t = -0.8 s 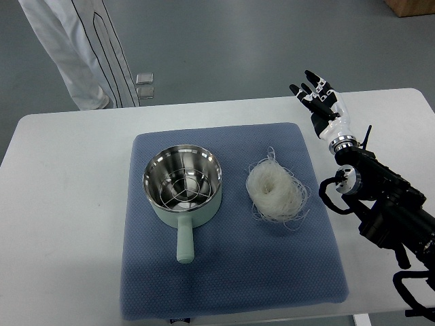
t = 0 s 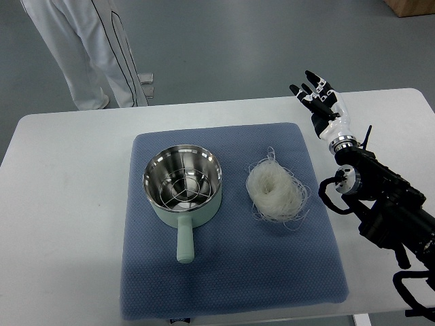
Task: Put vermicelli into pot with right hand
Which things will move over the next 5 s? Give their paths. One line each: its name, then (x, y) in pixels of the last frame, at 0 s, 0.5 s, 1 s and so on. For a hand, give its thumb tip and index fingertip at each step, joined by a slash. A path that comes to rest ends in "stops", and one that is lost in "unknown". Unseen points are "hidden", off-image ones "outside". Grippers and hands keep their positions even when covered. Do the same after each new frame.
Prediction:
five-fingered robot hand: (291, 86)/(306, 71) (291, 86)/(307, 71) (288, 87)/(302, 67) (285, 90)/(295, 61) (277, 127)/(265, 94) (291, 159)/(266, 133) (295, 179)/(269, 155) (289, 196)/(264, 172) (282, 206)/(259, 184) (279, 209)/(258, 189) (277, 196)/(257, 179)

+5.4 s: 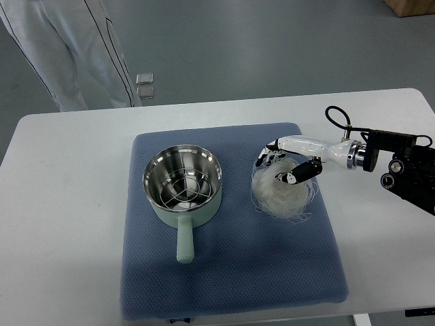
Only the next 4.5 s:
white vermicelli bundle: (281, 187) (275, 157) (243, 135) (191, 151) (178, 170) (181, 179) (181, 183) stops
five-fingered robot hand: (276, 177)/(257, 165) (270, 144)/(250, 130) (238, 119)/(215, 104) (187, 137)/(158, 121) (174, 158)/(144, 139) (178, 169)/(148, 144) (179, 176)/(152, 145) (197, 169)/(171, 139) (214, 164)/(191, 134) (213, 156)/(192, 124)

